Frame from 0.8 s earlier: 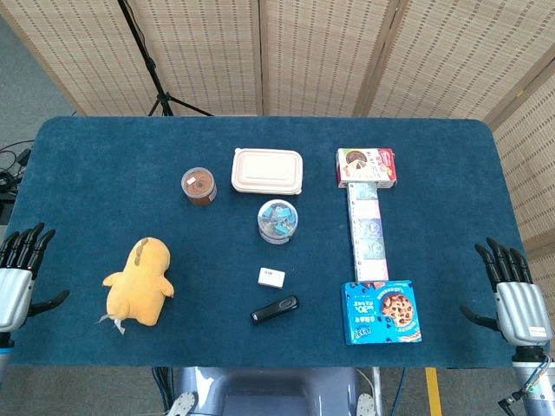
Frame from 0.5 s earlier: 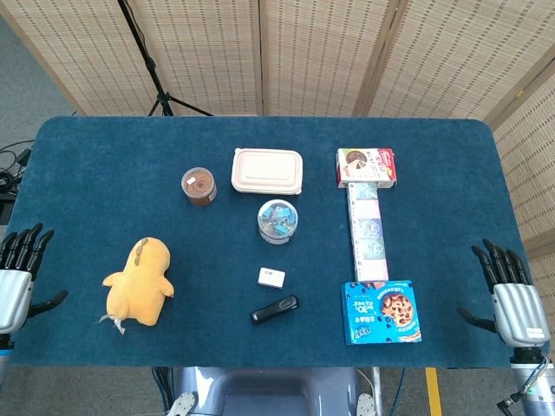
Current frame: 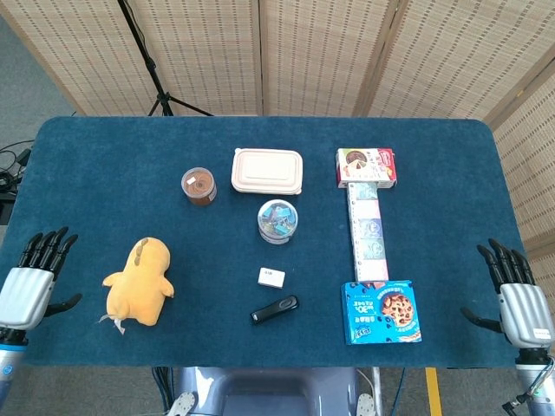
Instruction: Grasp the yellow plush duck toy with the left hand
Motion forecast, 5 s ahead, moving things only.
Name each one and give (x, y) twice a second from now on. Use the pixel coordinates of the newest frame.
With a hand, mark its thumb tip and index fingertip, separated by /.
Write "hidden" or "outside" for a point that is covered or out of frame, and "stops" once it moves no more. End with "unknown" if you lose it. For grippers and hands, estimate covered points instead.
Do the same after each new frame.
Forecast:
yellow plush duck toy: (140, 284) (140, 284) (140, 284) (141, 287) (141, 286) (142, 286) (144, 288) (146, 297) (144, 296) (143, 289) (143, 289)
left hand: (82, 296)/(77, 236) (120, 312)/(118, 247) (153, 315)/(161, 253) (161, 331)/(177, 273) (161, 349)/(182, 291) (151, 323)/(161, 261) (161, 315)/(172, 257) (163, 337)/(181, 280) (157, 339)/(174, 280) (155, 336)/(171, 276) (155, 345)/(175, 287)
right hand: (461, 309)/(478, 246) (456, 309)/(471, 246) (455, 310)/(471, 248) (457, 310)/(473, 247) (455, 310)/(470, 248) (452, 312)/(466, 249) (455, 311)/(469, 248) (453, 312)/(467, 249) (451, 313)/(464, 250) stops

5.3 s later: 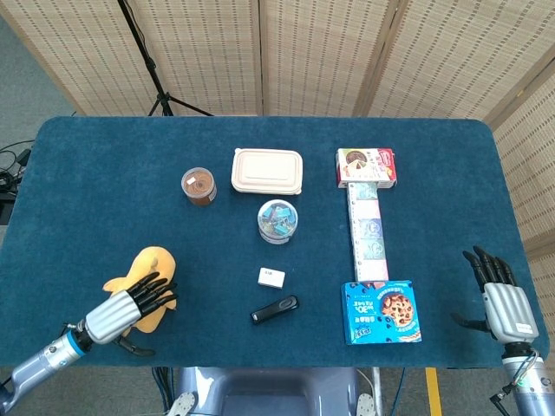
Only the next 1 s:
left hand: (154, 353)/(178, 296) (151, 372)/(179, 315) (147, 372)/(172, 312)

